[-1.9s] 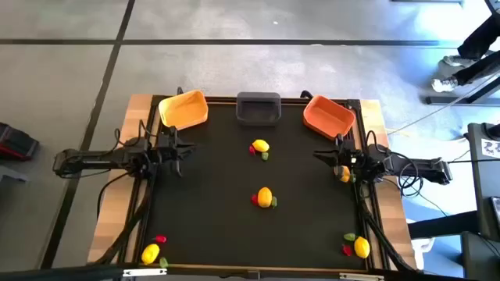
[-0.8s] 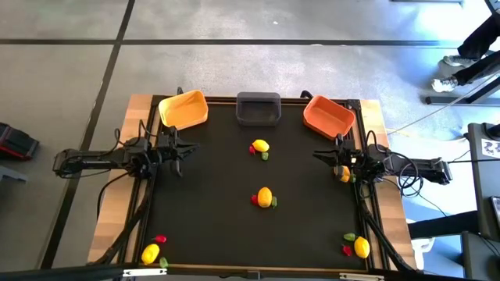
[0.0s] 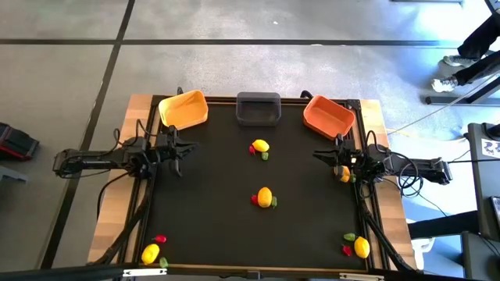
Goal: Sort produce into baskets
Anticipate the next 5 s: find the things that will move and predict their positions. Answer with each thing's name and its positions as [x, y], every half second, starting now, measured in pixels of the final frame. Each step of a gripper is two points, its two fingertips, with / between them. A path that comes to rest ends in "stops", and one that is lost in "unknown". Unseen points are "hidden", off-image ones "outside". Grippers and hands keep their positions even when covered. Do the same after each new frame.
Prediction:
yellow lemon: [261, 145] [261, 145] [261, 145] [261, 145] [261, 145] [261, 145] [261, 145] [261, 145] [260, 146] [261, 144] [261, 128]
left gripper: [199, 144]/[199, 142] [190, 142]/[187, 137] [192, 131]/[193, 124] [213, 124]/[212, 117] [238, 117]/[234, 110] [258, 123]/[254, 112] [265, 138]/[261, 124] [262, 150]/[260, 135] [259, 153]/[260, 140] [259, 150]/[261, 138] [259, 134]/[261, 122]
right gripper: [312, 155]/[314, 151] [313, 151]/[316, 148] [314, 147]/[316, 144] [314, 146]/[316, 143] [314, 146]/[316, 143] [314, 146]/[317, 141] [314, 147]/[319, 138] stops

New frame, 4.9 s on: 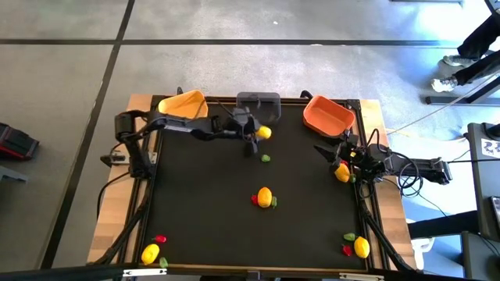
yellow lemon: [262, 132] [253, 113] [249, 107] [247, 108] [247, 111] [251, 114] [258, 116] stops
left gripper: [261, 138]/[263, 126] [253, 119]/[253, 106] [249, 113]/[248, 101] [248, 114]/[247, 101] [248, 118]/[247, 103] [250, 122]/[249, 105] [254, 127]/[254, 112] [252, 140]/[252, 125] [251, 152]/[252, 137] [250, 156]/[253, 143] [250, 156]/[253, 146]

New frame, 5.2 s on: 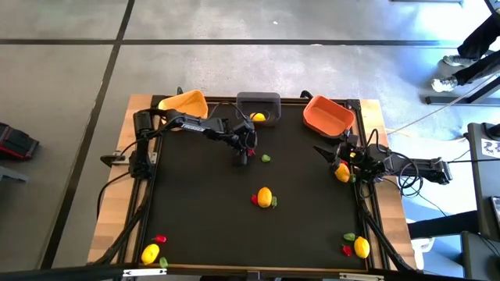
small red pepper: [250, 151] [250, 151] [250, 149] [247, 141] [243, 133] [232, 121] [220, 109] hidden hidden hidden hidden
left gripper: [249, 155]/[252, 147] [249, 154]/[252, 147] [249, 152]/[252, 146] [245, 144]/[248, 138] [242, 137]/[245, 130] [232, 124]/[232, 118] [221, 112]/[220, 106] [208, 103]/[205, 98] [198, 101]/[195, 97] [194, 109]/[191, 104] [193, 115]/[189, 110]

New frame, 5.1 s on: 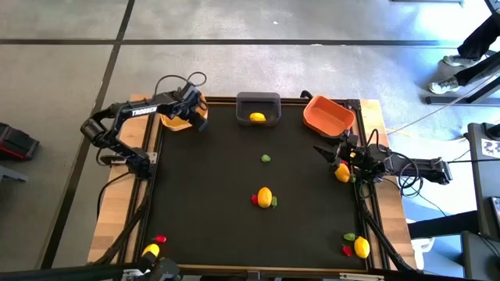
left gripper: [193, 116]/[189, 112] [194, 118]/[187, 111] [195, 119]/[185, 109] [199, 113]/[191, 102] [213, 115]/[206, 104] [226, 125]/[222, 114] [233, 135]/[230, 124] [236, 141]/[234, 131] stops
right gripper: [313, 146]/[320, 135] [313, 146]/[320, 135] [313, 146]/[320, 135] [313, 146]/[320, 135] [313, 145]/[320, 135] [313, 144]/[320, 134] [311, 144]/[318, 133] [303, 146]/[310, 133] [287, 148]/[295, 136] [278, 155]/[285, 143] [272, 159]/[275, 145]

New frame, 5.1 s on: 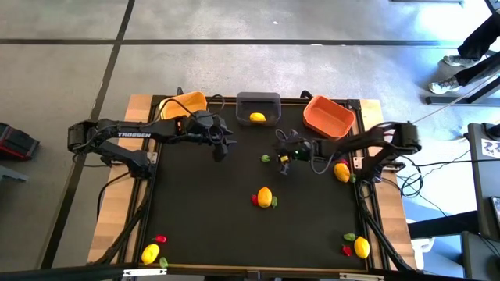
small green pepper: [266, 158] [266, 158] [266, 158] [265, 158] [265, 158] [271, 151] [288, 136] [305, 120] [315, 110] hidden hidden
right gripper: [270, 159]/[273, 146] [266, 162]/[269, 149] [263, 164]/[266, 152] [263, 162]/[266, 154] [263, 161]/[266, 155] [270, 154]/[272, 147] [287, 139]/[290, 133] [304, 123]/[307, 117] [314, 114]/[318, 109] [314, 116]/[319, 111] [312, 118]/[317, 113]

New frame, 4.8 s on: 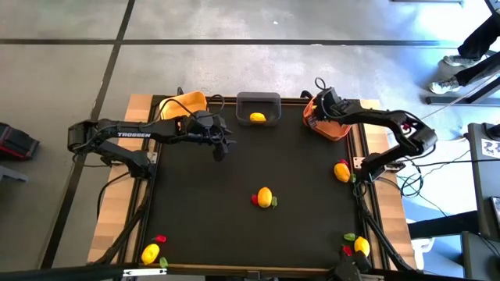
right gripper: [312, 118]/[317, 113] [312, 119]/[317, 114] [311, 119]/[317, 113] [310, 121]/[319, 111] [308, 121]/[318, 111] [307, 121]/[315, 110] [305, 121]/[313, 110] [296, 132]/[302, 121] [285, 145]/[289, 135] [277, 162]/[279, 150] [275, 176]/[277, 161]

